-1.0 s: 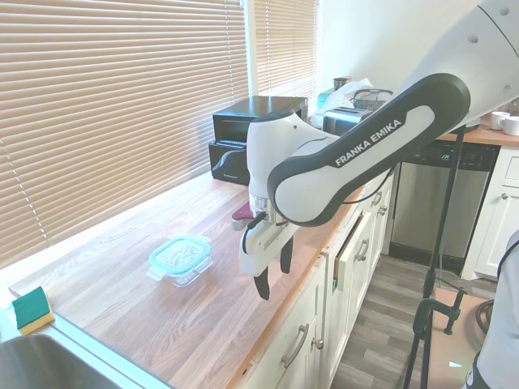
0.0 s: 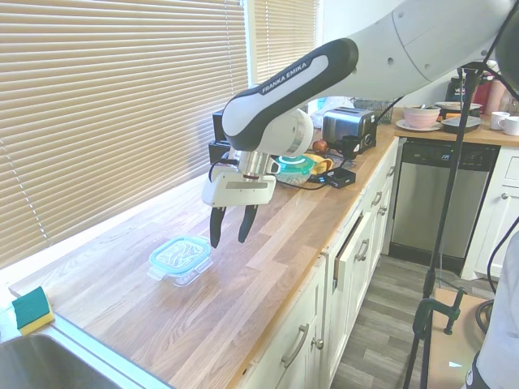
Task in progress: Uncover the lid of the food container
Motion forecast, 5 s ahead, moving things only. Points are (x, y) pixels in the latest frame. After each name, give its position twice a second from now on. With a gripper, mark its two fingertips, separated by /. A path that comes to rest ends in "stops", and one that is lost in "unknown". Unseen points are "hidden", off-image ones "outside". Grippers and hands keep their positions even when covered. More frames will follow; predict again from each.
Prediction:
clear lid with blue rim: (180, 255) (180, 255) (180, 255) (180, 255) (180, 255) (180, 255) (179, 255) (177, 255) (169, 250) (158, 257) (145, 323)
gripper: (239, 238)/(215, 241) (223, 242)/(202, 237) (214, 242)/(195, 232) (204, 243)/(187, 231) (201, 246)/(184, 234) (200, 243)/(189, 235) (197, 242)/(192, 238) (193, 234)/(193, 234) (178, 219)/(178, 219) (158, 223)/(158, 223) (154, 274)/(154, 274)

